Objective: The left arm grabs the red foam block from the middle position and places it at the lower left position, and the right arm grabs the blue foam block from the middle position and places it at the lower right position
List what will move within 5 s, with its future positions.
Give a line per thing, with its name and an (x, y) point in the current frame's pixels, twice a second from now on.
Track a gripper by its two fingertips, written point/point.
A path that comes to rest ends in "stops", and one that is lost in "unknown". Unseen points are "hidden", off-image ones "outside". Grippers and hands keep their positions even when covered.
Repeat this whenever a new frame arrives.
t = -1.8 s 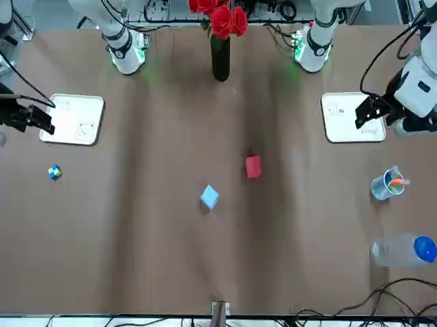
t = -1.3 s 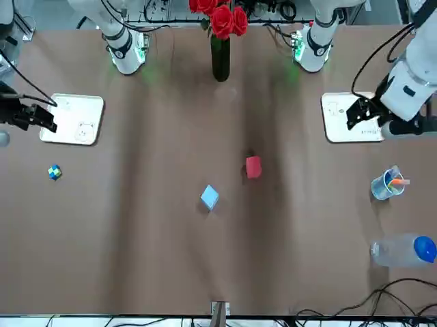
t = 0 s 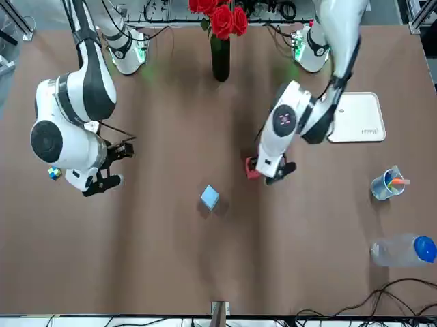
red foam block: (253, 167) (253, 167) (253, 167) (253, 167) hidden hidden hidden (376, 114) (378, 117) (374, 121) (374, 121)
left gripper: (131, 155)/(130, 146) (135, 149)/(132, 140) (140, 150)/(137, 140) (148, 151)/(145, 140) (166, 155)/(164, 144) (184, 162)/(183, 151) (201, 177)/(201, 166) (214, 188)/(216, 177) (214, 190)/(216, 179) (212, 193)/(219, 181) (209, 196)/(218, 184)
right gripper: (251, 170)/(251, 160) (244, 174)/(247, 161) (248, 174)/(249, 160) (253, 175)/(252, 159) (262, 172)/(262, 159) (285, 162)/(285, 151) (332, 140)/(330, 130) (377, 119)/(375, 110) (378, 122)/(376, 113) (374, 125)/(372, 117) (387, 134)/(386, 126)

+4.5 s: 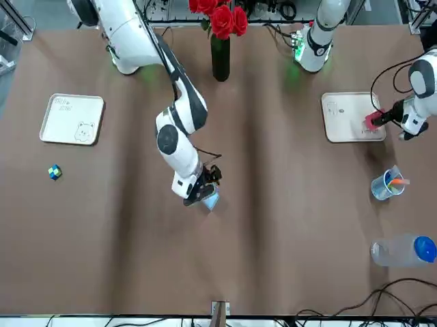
left gripper: (212, 193)/(219, 181) (209, 196)/(218, 184) (207, 198)/(217, 187) (204, 201)/(216, 190) stops
right gripper: (374, 125)/(372, 117) (387, 134)/(386, 126) (400, 144)/(399, 135) (412, 153)/(413, 144) (397, 136)/(398, 125) (381, 116)/(381, 104) (369, 111)/(368, 98) (363, 112)/(362, 99) (359, 115)/(358, 102) (359, 118)/(358, 104) (358, 119)/(358, 105)

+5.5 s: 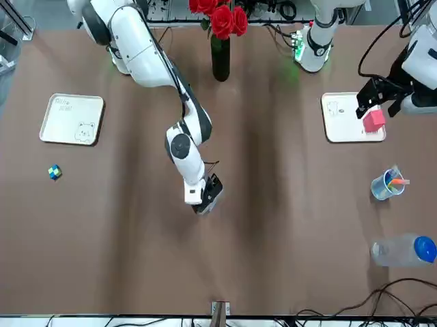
blue foam block: hidden hidden hidden (171, 193) (128, 180) (63, 159) (26, 147) (16, 142) (32, 136) (36, 130) (47, 127)
left gripper: (204, 202)/(216, 192) (205, 202)/(216, 192) (202, 202)/(213, 193) (181, 201)/(192, 188) (129, 187)/(138, 170) (67, 167)/(74, 148) (30, 155)/(32, 139) (22, 148)/(21, 134) (35, 143)/(43, 129) (37, 138)/(44, 124) (46, 135)/(55, 122)

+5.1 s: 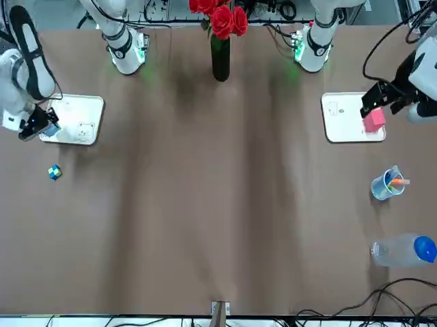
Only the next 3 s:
left gripper: (48, 134)/(58, 121) (44, 132)/(49, 120) (39, 129)/(41, 118) (34, 129)/(33, 119) (28, 142)/(26, 130) (56, 150)/(54, 137) (39, 151)/(36, 138)
right gripper: (363, 118)/(363, 105) (366, 117)/(366, 104) (369, 115)/(369, 103) stops

